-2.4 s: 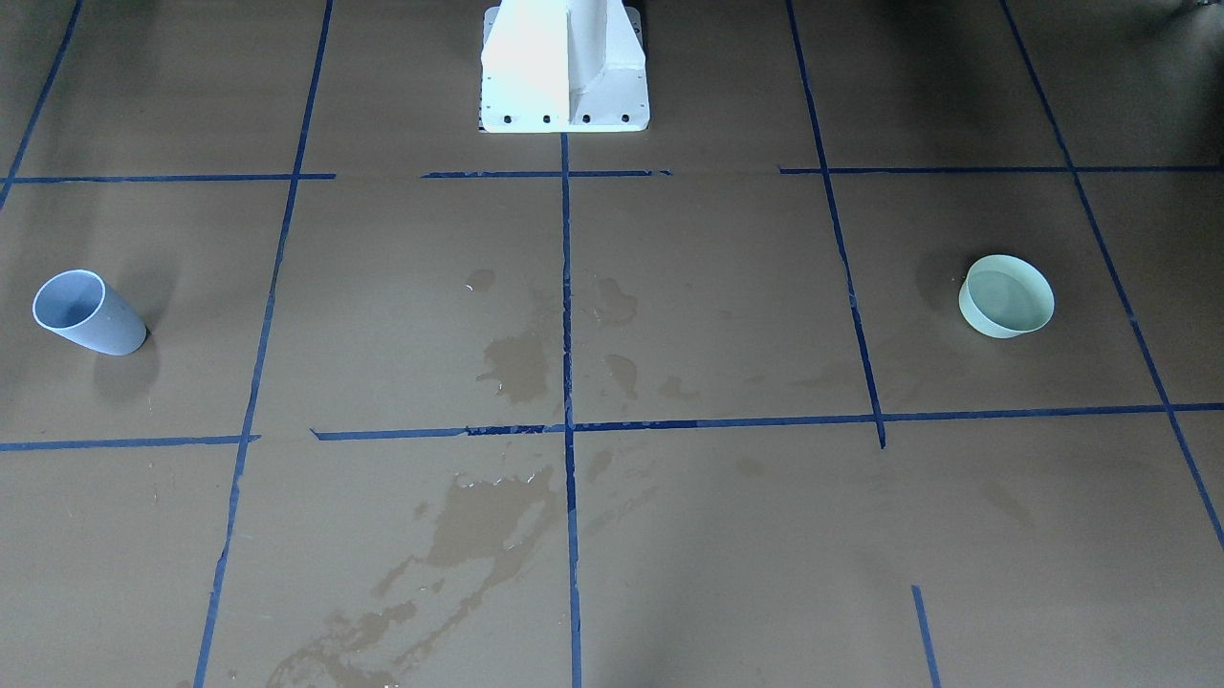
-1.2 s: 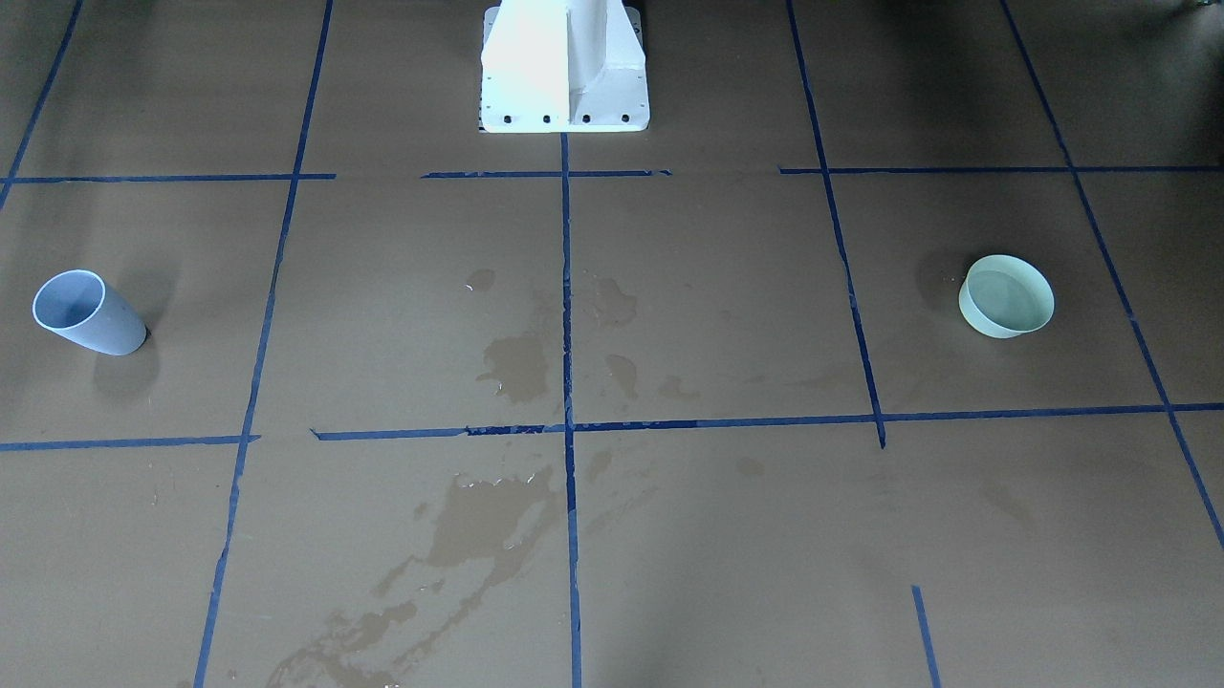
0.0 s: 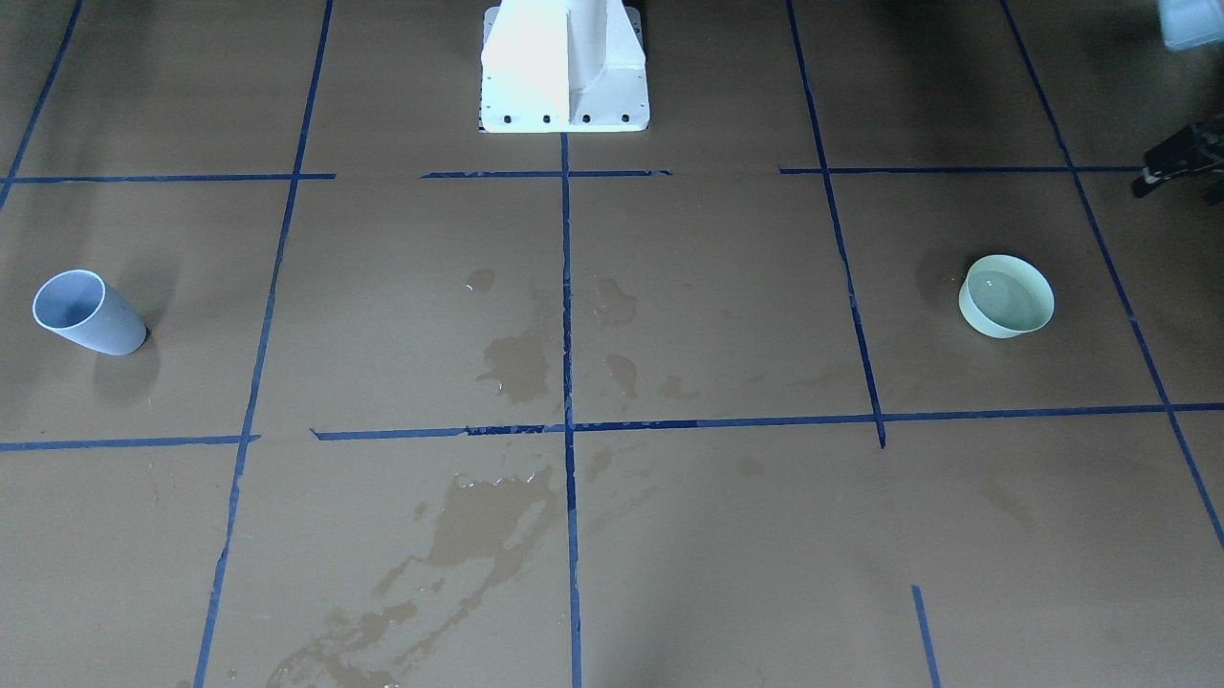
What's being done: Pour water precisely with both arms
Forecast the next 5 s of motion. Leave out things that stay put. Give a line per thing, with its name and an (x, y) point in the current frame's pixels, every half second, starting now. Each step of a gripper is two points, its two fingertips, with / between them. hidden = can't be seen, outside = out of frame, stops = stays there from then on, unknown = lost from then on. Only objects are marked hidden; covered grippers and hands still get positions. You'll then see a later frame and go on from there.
pale green bowl: (1006, 296) (1006, 296) (1006, 296) (986, 299) (919, 307) (834, 309) (701, 293) (616, 300) (574, 319) (560, 323) (560, 325)
robot's left gripper: (1152, 219)/(1089, 215) (1109, 273)/(1051, 273) (1079, 282)/(1025, 285) (1048, 288)/(1037, 288) (1000, 311)/(999, 311) (860, 308)/(858, 308) (720, 291)/(718, 291) (646, 305)/(644, 305) (612, 321)/(611, 321) (604, 323)/(601, 322) (619, 315)/(573, 311)

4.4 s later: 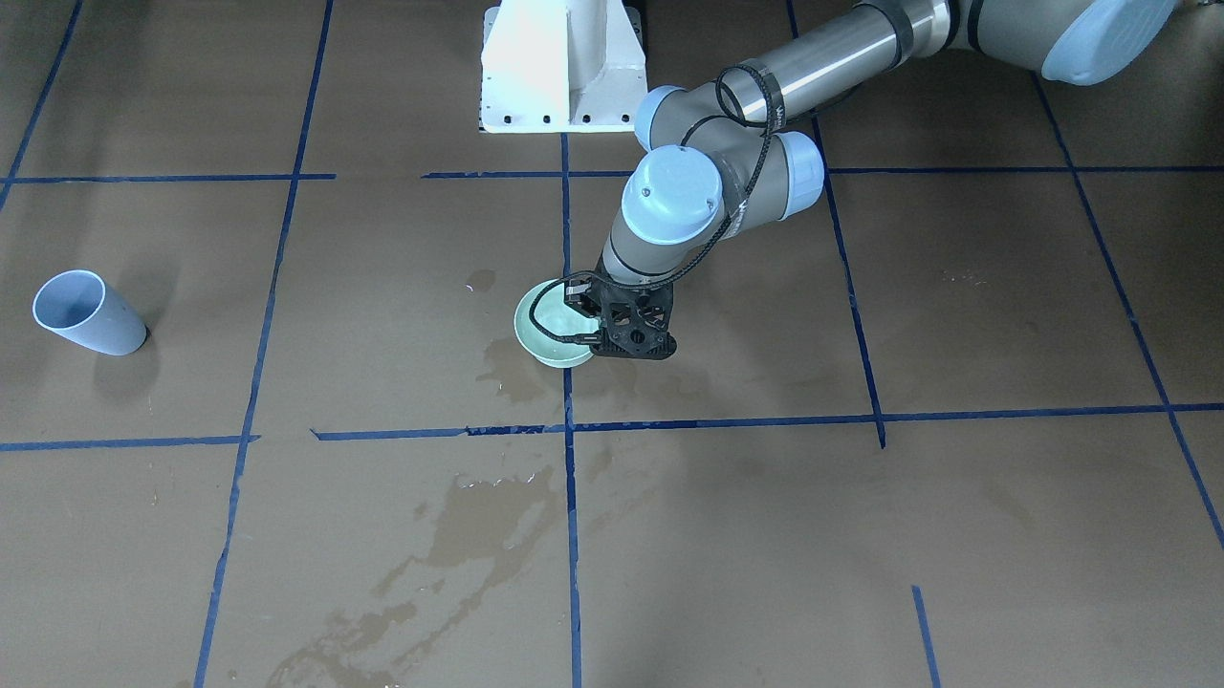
robot's left gripper: (604, 323)/(602, 323) (616, 320)/(581, 316) (635, 295)/(574, 290) (650, 289)/(586, 283) (652, 289)/(585, 283) (649, 285)/(582, 281) (650, 285)/(581, 280) (653, 289)/(583, 284) (665, 285)/(597, 280) stops
robot's right gripper: outside outside (0, 238)/outside (42, 258)/outside (45, 251)/outside (61, 253)/outside (90, 251)/(12, 266) (107, 256)/(29, 264) (117, 255)/(41, 261) (132, 272)/(58, 277) (131, 278)/(56, 282)

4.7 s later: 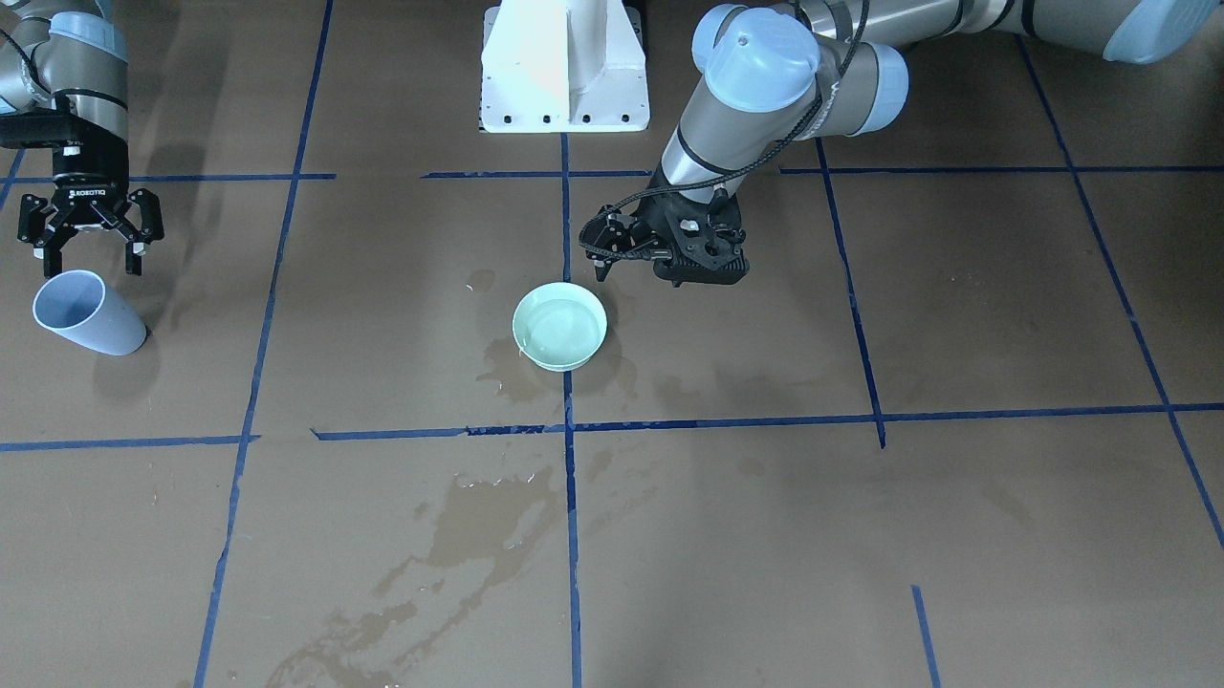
light blue cup: (88, 312) (88, 312) (88, 312) (88, 312) (88, 313) (88, 313) (87, 314) (86, 315) (146, 326) (211, 337) (288, 326)
robot's left gripper: (670, 282)/(601, 277) (671, 283)/(602, 278) (672, 283)/(603, 278) (671, 283)/(603, 278) (671, 283)/(602, 278) (673, 282)/(604, 278) (679, 279)/(610, 274) (685, 270)/(616, 264) (687, 265)/(617, 258) (699, 261)/(629, 253) (711, 264)/(641, 256)
robot's right gripper: (131, 275)/(56, 279) (126, 281)/(51, 285) (124, 293)/(50, 296) (122, 306)/(48, 308) (127, 316)/(52, 317) (128, 321)/(53, 322) (135, 326)/(61, 328) (129, 333)/(67, 335) (154, 338)/(86, 345) (255, 355)/(185, 363) (380, 333)/(312, 342)

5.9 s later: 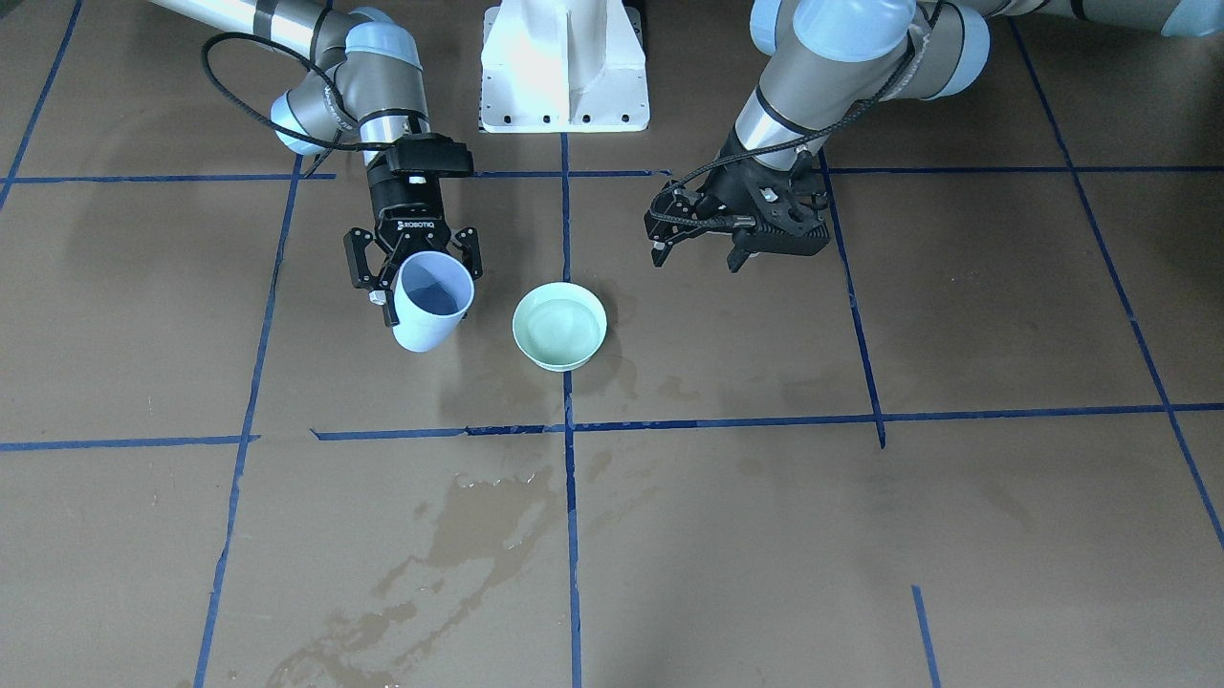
light blue cup: (432, 300) (448, 305) (464, 309) (471, 303) stops
robot's right gripper: (459, 319)/(399, 325) (478, 323)/(422, 326) (479, 329)/(434, 328) (485, 315)/(453, 312) (487, 309)/(465, 306) (483, 310)/(469, 306) (478, 310)/(471, 306) stops

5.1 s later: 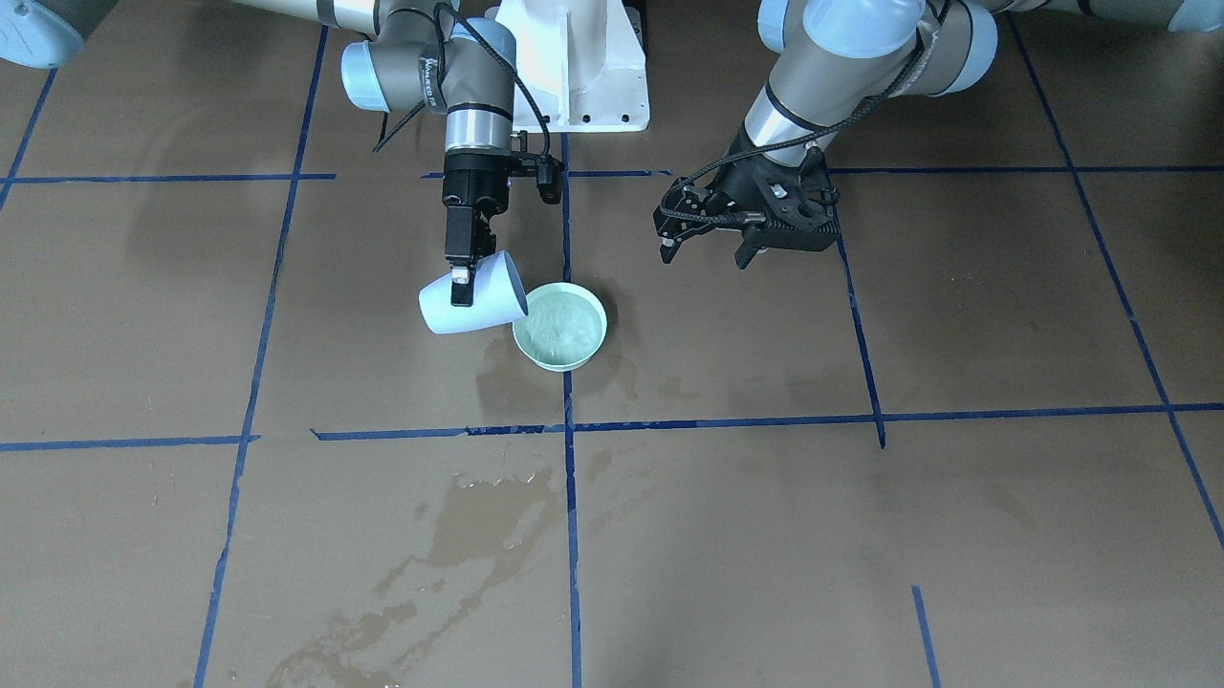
light blue cup: (474, 294) (459, 284) (444, 274) (400, 259) (337, 250) (268, 251) (187, 273) (105, 295) (69, 306) stops
robot's right gripper: (475, 313)/(462, 306) (481, 315)/(447, 308) (464, 297)/(407, 292) (431, 285)/(364, 282) (354, 273)/(281, 271) (236, 273)/(164, 276) (121, 299)/(53, 304) (105, 308)/(38, 315) (120, 324)/(56, 331) (112, 325)/(48, 331) (103, 324)/(38, 331)

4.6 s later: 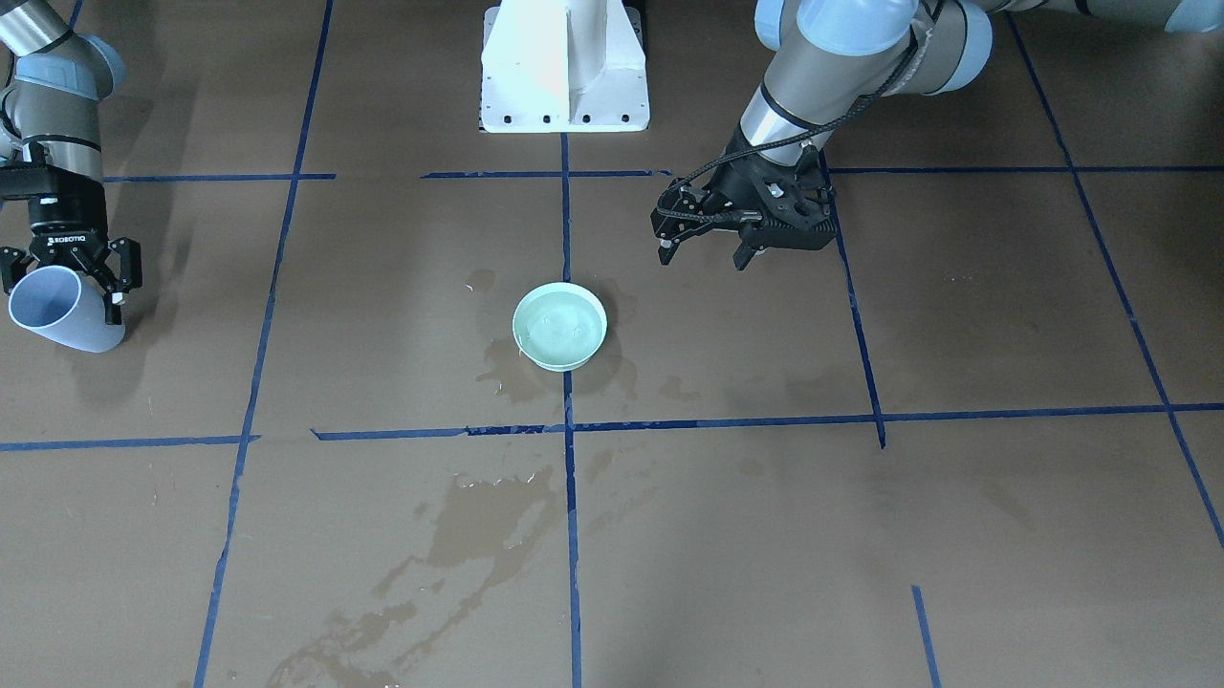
robot's left gripper: (733, 267)/(664, 261) (732, 264)/(663, 258) (730, 260)/(661, 256) (730, 260)/(661, 257) (730, 263)/(662, 260) (726, 272)/(658, 270) (703, 294)/(636, 297) (677, 310)/(612, 318) (652, 306)/(595, 316) (633, 311)/(594, 318) (618, 309)/(587, 314)
robot's right gripper: (111, 325)/(47, 331) (103, 324)/(37, 330) (107, 317)/(31, 326) (101, 304)/(27, 316) (75, 289)/outside (38, 292)/outside outside outside outside outside outside

